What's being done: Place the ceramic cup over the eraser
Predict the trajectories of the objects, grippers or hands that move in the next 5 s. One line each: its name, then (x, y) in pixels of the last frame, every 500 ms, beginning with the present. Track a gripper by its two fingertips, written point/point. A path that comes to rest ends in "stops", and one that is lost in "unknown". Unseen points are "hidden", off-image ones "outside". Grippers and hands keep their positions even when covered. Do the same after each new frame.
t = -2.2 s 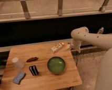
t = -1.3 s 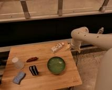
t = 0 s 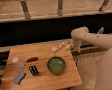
robot's right gripper: (66, 51)/(78, 52) (62, 47)/(73, 46) (49, 46)/(60, 43) (37, 51)/(49, 46) (37, 51)/(49, 46) (34, 50)/(46, 44) (21, 48)/(33, 40) (15, 51)/(26, 42) (14, 53)/(25, 44) (12, 58)/(23, 49) (10, 62)/(20, 54)

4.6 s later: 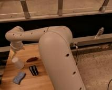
robot's right gripper: (12, 59)/(23, 50) (9, 63)/(19, 54) (9, 63)/(20, 54) (10, 64)/(20, 55) (9, 65)/(19, 56) (9, 66)/(19, 58) (11, 68)/(21, 60) (9, 68)/(20, 60) (9, 68)/(18, 61) (13, 66)/(16, 64) (14, 63)/(15, 62)

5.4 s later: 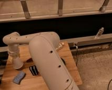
translucent white cup: (17, 63) (24, 61) (31, 57) (33, 58) (33, 59) (33, 62) (31, 66) (31, 66) (32, 66) (33, 66) (33, 66)
robot's right gripper: (14, 61)/(15, 61) (21, 59)/(21, 59) (29, 56)/(30, 55) (32, 49)/(32, 48) (36, 53)/(37, 52) (30, 59)/(31, 58) (28, 62)/(29, 62) (29, 64)/(30, 63) (30, 63)/(30, 62) (30, 62)/(31, 62) (27, 65)/(34, 60)

